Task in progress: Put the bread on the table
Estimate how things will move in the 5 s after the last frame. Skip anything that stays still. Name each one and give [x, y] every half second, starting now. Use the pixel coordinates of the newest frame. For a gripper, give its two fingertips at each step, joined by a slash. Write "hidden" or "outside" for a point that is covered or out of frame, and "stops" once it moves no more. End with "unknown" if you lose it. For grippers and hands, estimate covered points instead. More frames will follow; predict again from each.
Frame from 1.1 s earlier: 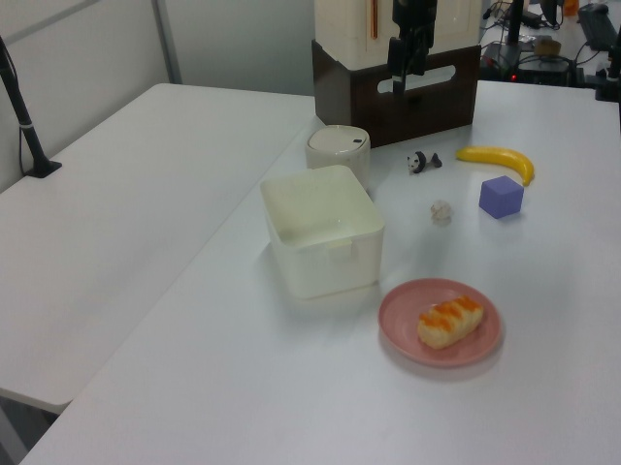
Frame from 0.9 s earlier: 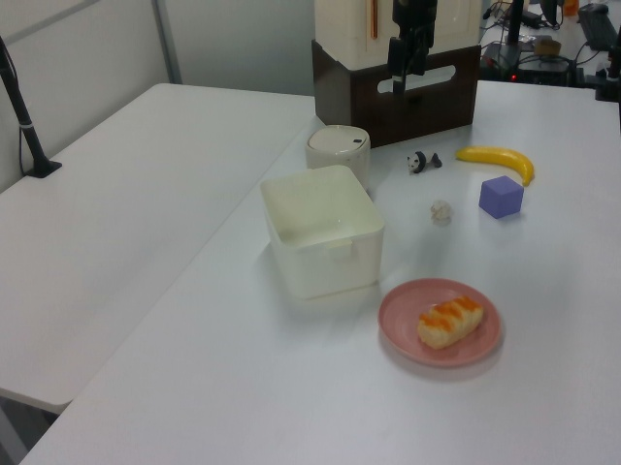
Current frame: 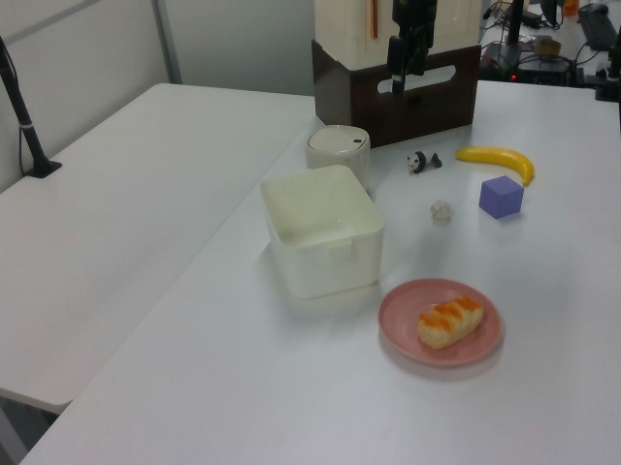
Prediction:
bread with orange topping: [450, 323] [450, 323] [450, 323] [450, 323] [450, 323] [450, 323] [450, 323] [450, 323] [450, 323] [449, 321] [447, 292]
gripper: [419, 76]/[400, 93] [421, 73]/[402, 89] [420, 73]/[403, 90] [427, 91]/[420, 109] [434, 125]/[444, 147] [448, 223]/[474, 257] [428, 265]/[449, 305] [444, 303]/[471, 345] [442, 297]/[468, 338] [445, 302]/[459, 325] [447, 307]/[451, 314]

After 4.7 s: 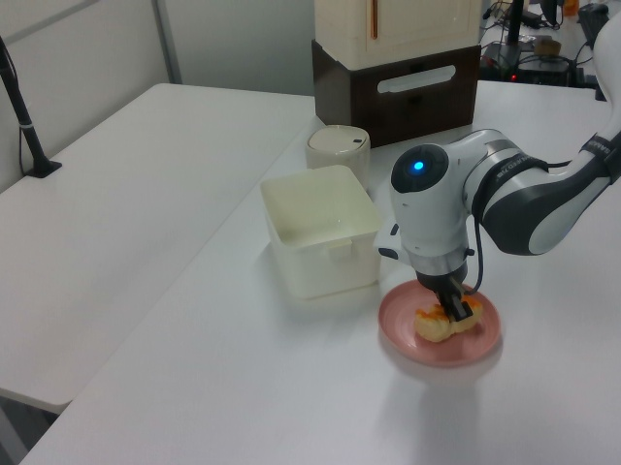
bread with orange topping: [448, 320] [446, 267] [449, 198] [429, 165] [413, 193] [420, 216] [429, 235] [432, 241] stops
gripper: [449, 310]/[454, 318] [440, 281]/[444, 288] [455, 185]/[460, 190] [432, 150]/[434, 154] [414, 195]/[415, 199] [421, 209]/[424, 214] [419, 201]/[433, 225] [411, 121]/[417, 145] [417, 93]/[405, 112] [411, 78]/[394, 94] [415, 76]/[398, 91]

